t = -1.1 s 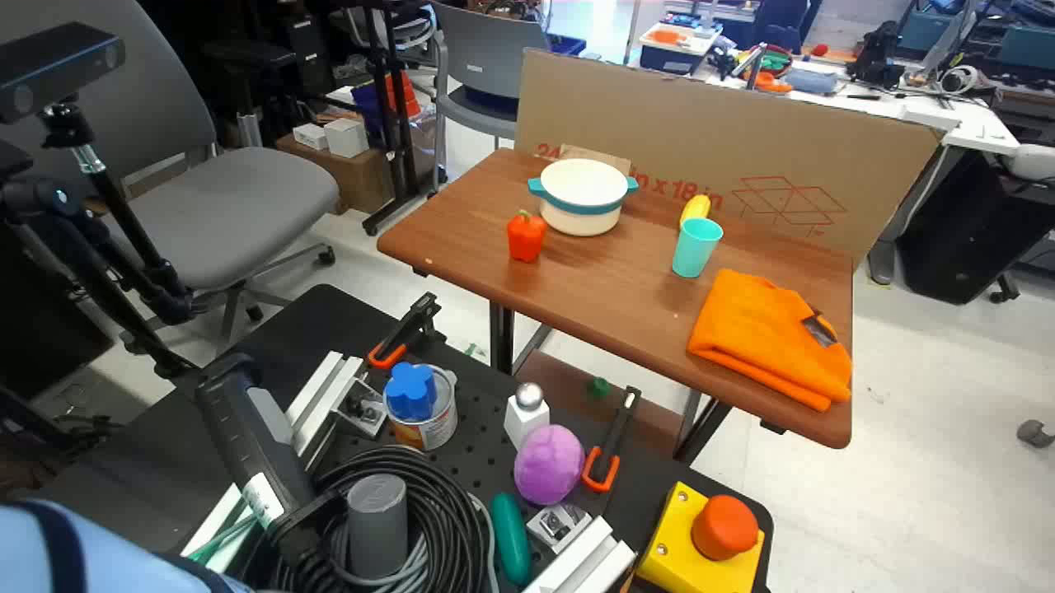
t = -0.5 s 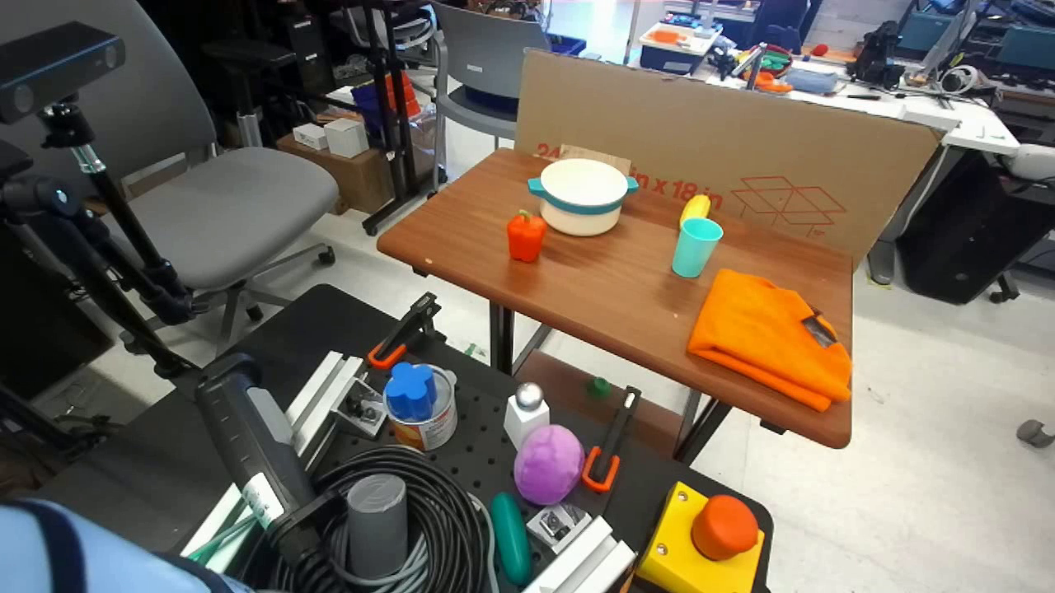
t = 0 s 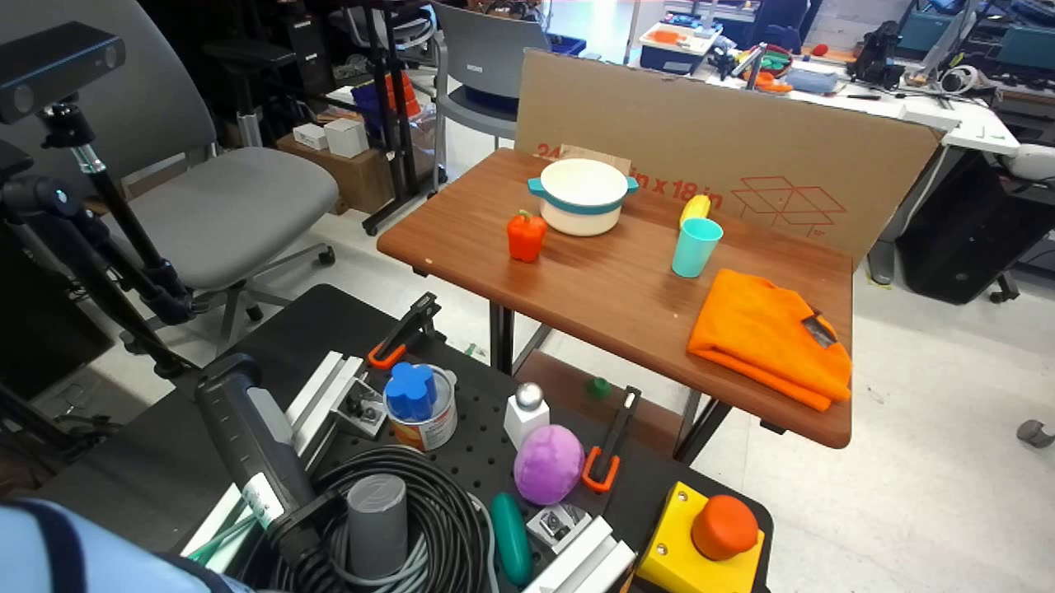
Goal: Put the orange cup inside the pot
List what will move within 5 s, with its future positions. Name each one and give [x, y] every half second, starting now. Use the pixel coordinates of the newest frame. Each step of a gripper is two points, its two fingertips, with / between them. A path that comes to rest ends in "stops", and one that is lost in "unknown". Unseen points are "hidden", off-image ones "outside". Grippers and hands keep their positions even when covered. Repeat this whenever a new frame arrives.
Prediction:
orange bell pepper: [526, 237] [526, 237] [526, 237] [526, 237] [526, 237] [526, 237] [526, 237] [526, 237] [529, 207] [535, 149] [555, 128]
gripper: outside outside [561, 16]/[475, 6] [580, 89]/[505, 85] [571, 143]/[504, 133] [566, 196]/[505, 182] [558, 227]/[497, 212] [552, 245]/[494, 232] [534, 240]/[503, 233] [547, 179]/[514, 175] [569, 85]/[535, 78]

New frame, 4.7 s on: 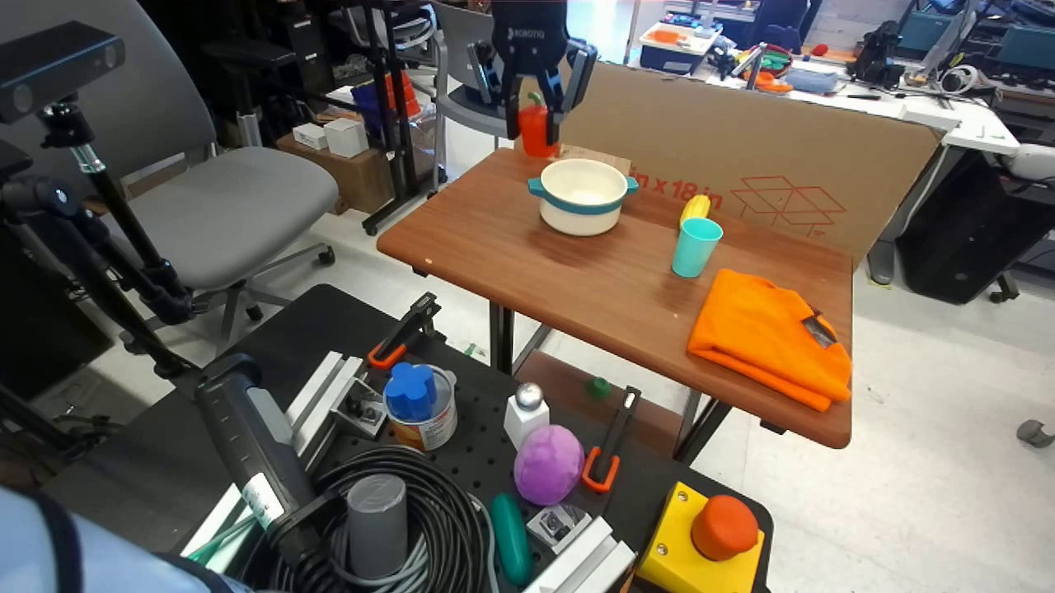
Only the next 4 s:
orange bell pepper: [537, 130] [563, 126] [589, 122] [599, 138] [591, 170] [583, 185] [576, 190] stops
gripper: [551, 144]/[517, 139] [583, 72]/[549, 65] [610, 110]/[579, 102] [611, 153]/[582, 145] [600, 185]/[573, 177] [591, 201]/[565, 194] [598, 199]/[551, 187] [588, 167]/[532, 156] [572, 134]/[511, 122]

